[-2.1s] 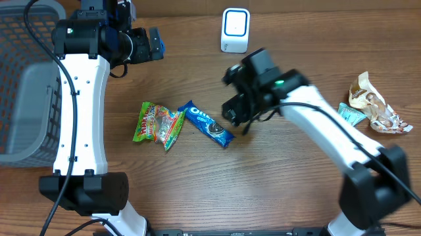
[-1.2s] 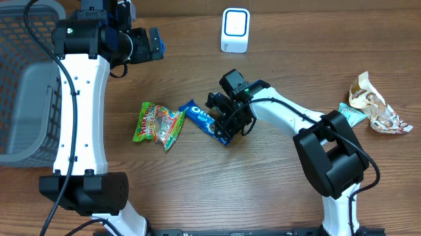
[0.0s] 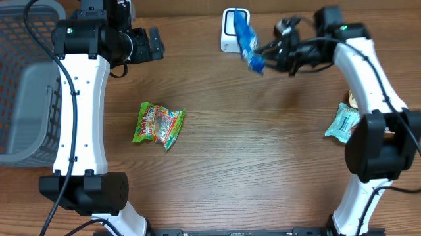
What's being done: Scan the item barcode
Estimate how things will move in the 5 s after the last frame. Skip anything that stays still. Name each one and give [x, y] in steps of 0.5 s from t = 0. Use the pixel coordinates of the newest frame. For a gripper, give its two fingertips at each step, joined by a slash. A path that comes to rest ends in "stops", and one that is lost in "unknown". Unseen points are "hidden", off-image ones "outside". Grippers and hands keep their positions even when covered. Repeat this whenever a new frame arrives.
blue Oreo pack: [249, 41] [253, 17] [242, 12] [232, 7] hidden hidden [234, 4] hidden hidden [359, 50] [356, 79]
robot's right gripper: [256, 54]/[255, 55] [280, 22]/[280, 23] [273, 14]/[274, 14] [229, 5]/[232, 4] [234, 20]/[237, 19] [238, 25]/[241, 24] [240, 32]/[243, 31] [242, 26]/[244, 26] [269, 28]/[272, 27] [356, 73]/[360, 75] [353, 106]/[356, 108]

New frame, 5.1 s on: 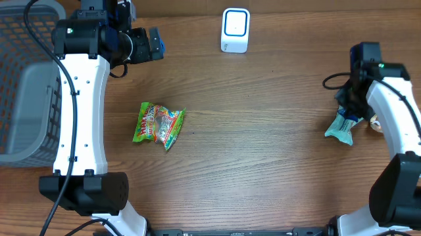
blue Oreo pack: [355, 84] [325, 100] stops
green Haribo candy bag: [159, 125] [159, 125] [159, 125] [159, 125] [158, 125] [176, 123] [221, 116] [268, 107] [229, 103] [253, 88] [251, 101]
robot's right gripper: [349, 107]/[356, 111] [314, 73]/[327, 81] [220, 84]/[235, 90] [179, 110]/[196, 112] [169, 118]/[181, 119] [186, 126]/[186, 126] [231, 114]/[231, 114] [276, 100]/[276, 100] [243, 104]/[243, 104] [248, 89]/[249, 87] [185, 164]/[196, 140]

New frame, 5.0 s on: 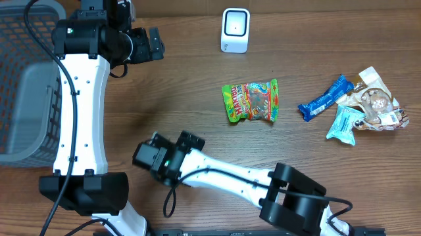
green Haribo candy bag: [251, 101] [251, 101] [250, 99] [250, 97] [241, 92] [230, 85] [234, 77] [248, 67] [253, 60] [259, 48] [255, 35]
robot's right gripper: [185, 164]/[196, 140] [231, 122]/[251, 103] [248, 114]/[265, 94] [247, 114]/[264, 94] [256, 118]/[258, 116] [228, 105]/[228, 105] [248, 73]/[248, 73] [253, 68]/[253, 68] [254, 58]/[254, 58] [262, 42]/[262, 42] [262, 39]/[262, 39]

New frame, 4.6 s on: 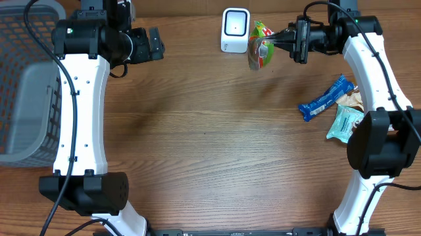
green Haribo candy bag: [261, 46] [253, 32] [246, 18] [239, 4] [241, 6] [240, 3] [235, 1] hidden hidden [231, 6] [288, 38]
robot's right gripper: [262, 42]/[262, 42] [262, 38]/[262, 38] [249, 35]/[249, 35] [238, 19]/[238, 19] [238, 9]/[238, 9] [229, 9]/[231, 9] outside outside outside [214, 34]/[214, 34] [321, 43]/[321, 43]

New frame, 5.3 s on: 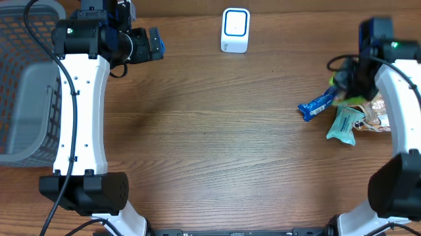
green Haribo candy bag: [351, 90] [348, 98] [346, 101] stops
robot's left gripper: [126, 56]/[160, 48] [126, 56]/[160, 48] [126, 56]/[160, 48] [126, 56]/[160, 48] [126, 56]/[160, 48] [126, 56]/[160, 48] [126, 56]/[160, 48] [126, 56]/[160, 48] [102, 59]/[142, 51] [101, 95]/[145, 99] [120, 130]/[158, 134]
robot's right gripper: [345, 90]/[345, 90] [343, 92]/[351, 97] [370, 90]/[409, 111] [392, 162]/outside [360, 107]/[404, 113] [317, 130]/[351, 131] stops

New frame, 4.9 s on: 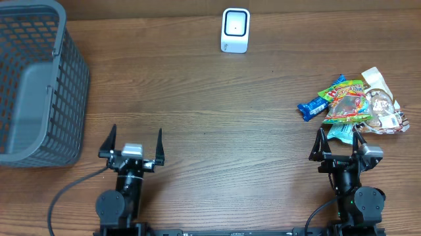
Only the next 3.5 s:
robot's left gripper: [118, 126]/[157, 130] [122, 137]/[158, 139] stops

